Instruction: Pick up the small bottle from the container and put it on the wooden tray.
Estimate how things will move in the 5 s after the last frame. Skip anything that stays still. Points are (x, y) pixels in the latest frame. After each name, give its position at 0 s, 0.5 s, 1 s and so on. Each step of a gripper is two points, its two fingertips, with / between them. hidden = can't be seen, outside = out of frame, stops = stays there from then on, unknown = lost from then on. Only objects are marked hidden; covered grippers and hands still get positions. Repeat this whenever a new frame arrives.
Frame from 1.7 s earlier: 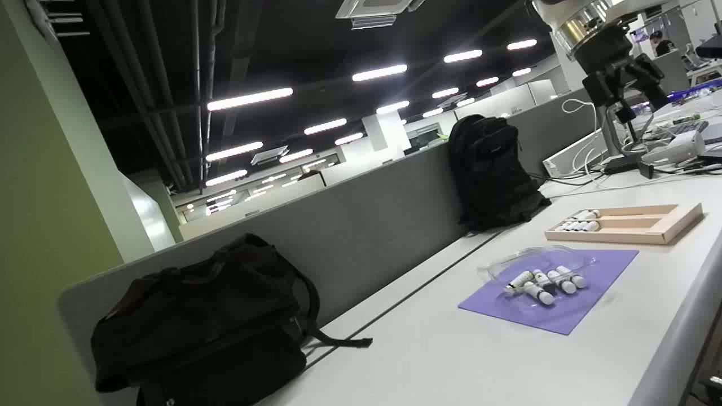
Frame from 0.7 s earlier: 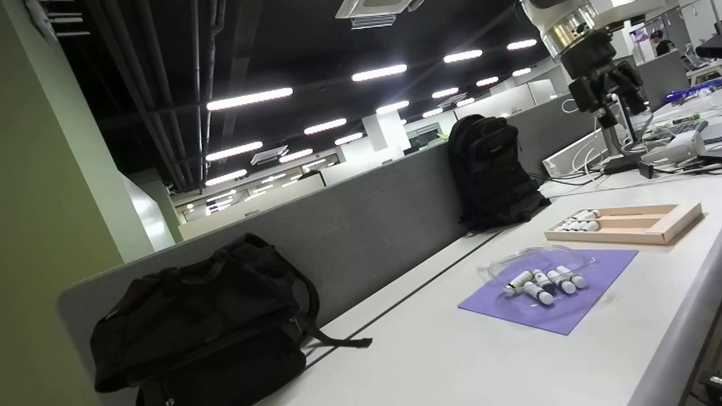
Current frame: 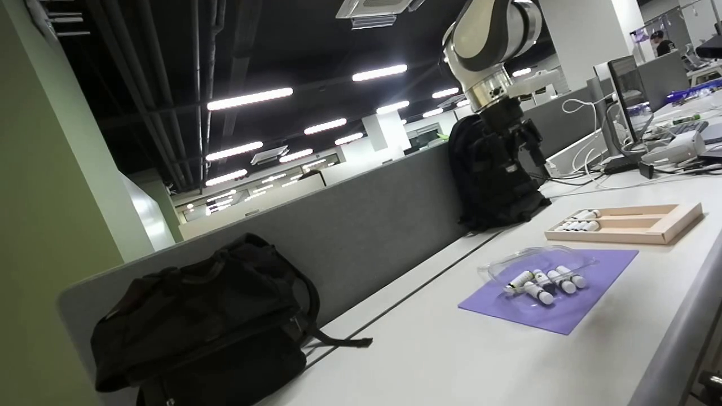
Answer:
gripper: (540, 165)/(522, 179) (529, 207)/(498, 221) (528, 210)/(497, 224) (530, 218)/(497, 232) (542, 262)/(505, 277) (543, 272)/(506, 288) (545, 272)/(508, 288) (554, 258)/(517, 277) (558, 250)/(524, 269) (559, 266)/(526, 286) (554, 275)/(521, 296)

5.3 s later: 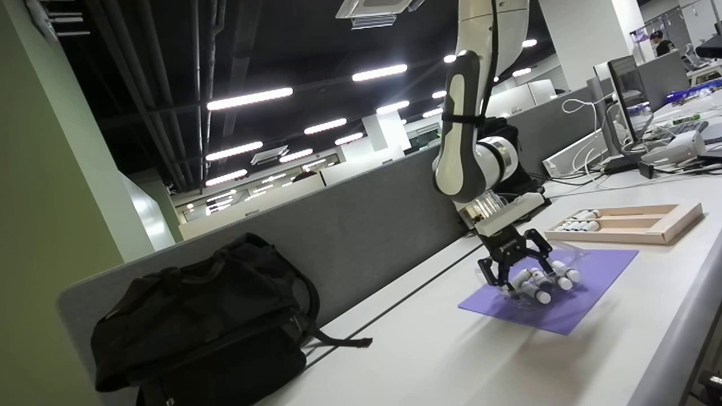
small bottle with white cap: (536, 292) (530, 294) (532, 291) (534, 292) (532, 292) (530, 293) (525, 296) (534, 291) (534, 286) (521, 255) (508, 224)
gripper: (551, 276)/(519, 297) (545, 283)/(526, 297) (541, 287)/(532, 294) (529, 281)/(528, 282) (537, 271)/(518, 283) (535, 271)/(505, 290) (544, 275)/(515, 295) (543, 284)/(527, 295) (541, 288)/(532, 294) (519, 268)/(510, 274) (515, 225)/(506, 229)

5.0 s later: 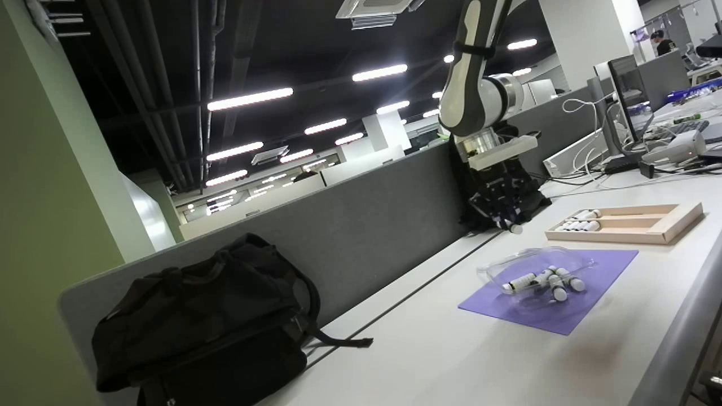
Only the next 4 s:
small bottle with white cap: (508, 224) (549, 207) (582, 196) (583, 198) (581, 207) (591, 223) (600, 225) (607, 224) (610, 226)
gripper: (515, 225)/(506, 229) (563, 201)/(551, 203) (592, 197)/(580, 197) (592, 197)/(580, 197) (587, 206)/(576, 204) (600, 226)/(589, 225) (609, 225)/(598, 224) (617, 224)/(606, 223) (620, 229)/(609, 228)

